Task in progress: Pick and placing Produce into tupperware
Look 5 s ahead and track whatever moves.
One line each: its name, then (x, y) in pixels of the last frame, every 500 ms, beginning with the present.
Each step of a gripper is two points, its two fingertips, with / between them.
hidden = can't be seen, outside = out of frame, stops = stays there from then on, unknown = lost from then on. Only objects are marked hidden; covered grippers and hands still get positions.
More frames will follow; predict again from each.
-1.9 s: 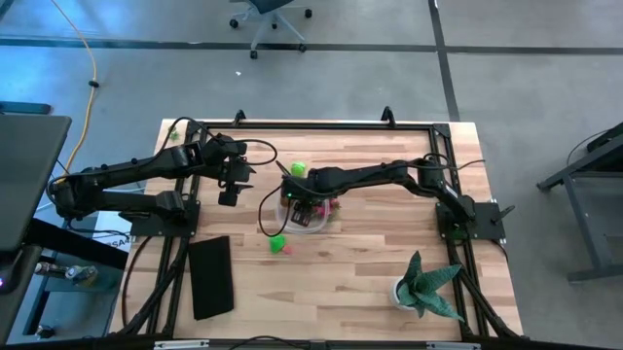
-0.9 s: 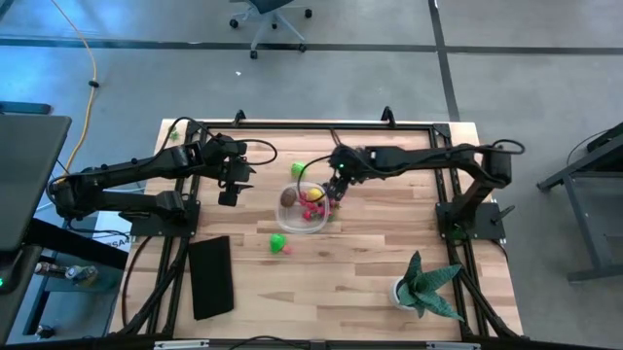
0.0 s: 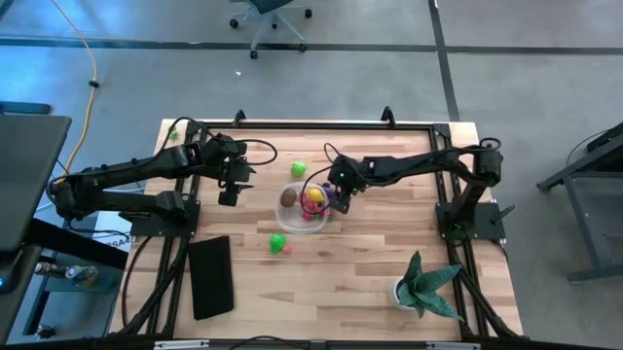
purple toy eggplant: (330, 195) (330, 195) (328, 195) (326, 194) (325, 191) (324, 189) (323, 186) (320, 181) (306, 193) hidden hidden
robot's right gripper: (332, 197)/(336, 187) (327, 198)/(331, 187) (325, 200)/(328, 189) (323, 199)/(326, 189) (323, 200)/(326, 190) (320, 197)/(323, 189) (322, 194)/(325, 187) (322, 184)/(325, 177) (303, 202)/(305, 194) (299, 217)/(300, 209) (300, 218)/(301, 206)

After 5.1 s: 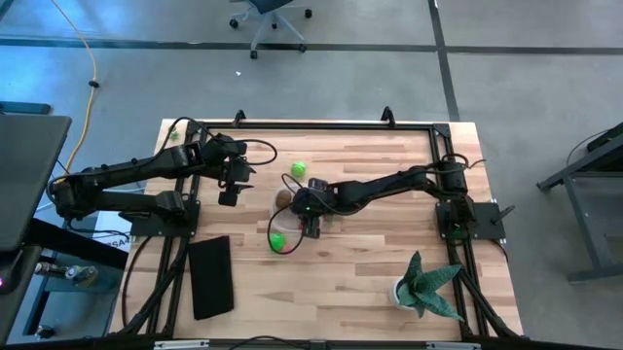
small pink toy fruit: hidden hidden hidden hidden hidden hidden (330, 198) (307, 203) hidden hidden hidden
robot's right gripper: (299, 218)/(301, 205) (323, 202)/(331, 190) (333, 208)/(343, 198) (334, 213)/(343, 203) (335, 214)/(343, 206) (336, 212)/(342, 207) (329, 204)/(334, 198) (306, 207)/(309, 199) (303, 204)/(305, 197) (301, 206)/(305, 196) (303, 204)/(308, 192)

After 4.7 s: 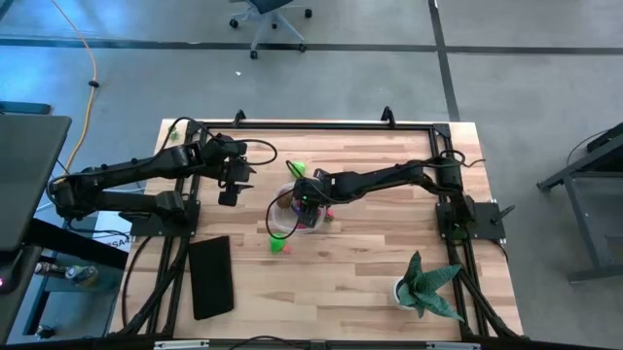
robot's right gripper: (301, 206)/(305, 195) (309, 204)/(315, 192) (325, 220)/(333, 209) (334, 227)/(339, 216) (330, 223)/(335, 213) (326, 221)/(330, 210) (323, 223)/(327, 212) (323, 222)/(327, 212) (325, 222)/(328, 214) (324, 214)/(327, 206) (309, 209)/(311, 200)

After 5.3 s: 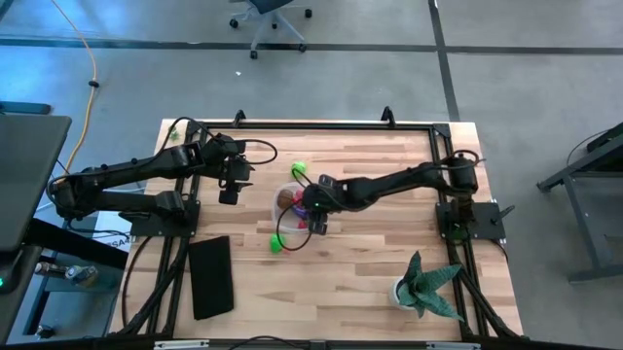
robot's right gripper: (308, 212)/(310, 203) (309, 214)/(312, 200) (317, 205)/(321, 191) (332, 210)/(336, 196) (324, 212)/(326, 199) (324, 212)/(326, 202) (325, 210)/(326, 204) (325, 210)/(326, 205) (330, 207)/(331, 202) (317, 202)/(318, 197) (305, 209)/(306, 204)

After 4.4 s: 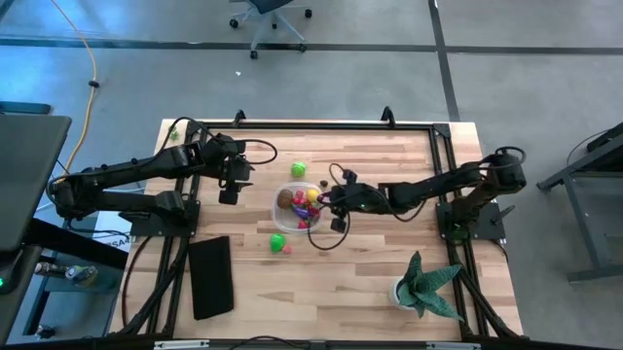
small red toy berry: (320, 198) hidden hidden hidden (306, 199) stops
robot's right gripper: (321, 202)/(322, 197) (306, 208)/(307, 203) (304, 208)/(304, 201) (302, 204)/(304, 194) (307, 201)/(309, 191) (320, 184)/(324, 175) (324, 186)/(328, 177) (321, 188)/(327, 176) (321, 189)/(325, 179) (320, 190)/(324, 181) (321, 188)/(322, 184)

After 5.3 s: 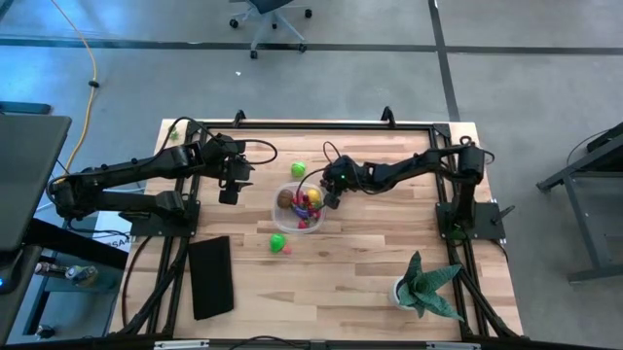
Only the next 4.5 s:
dark toy blackberry: (323, 183) hidden hidden hidden hidden hidden hidden (307, 201) stops
robot's right gripper: (321, 185)/(323, 181) (320, 178)/(322, 174) (305, 191)/(306, 186) (297, 198)/(297, 193) (297, 201)/(299, 191) (314, 189)/(315, 183) (354, 186)/(355, 181) stops

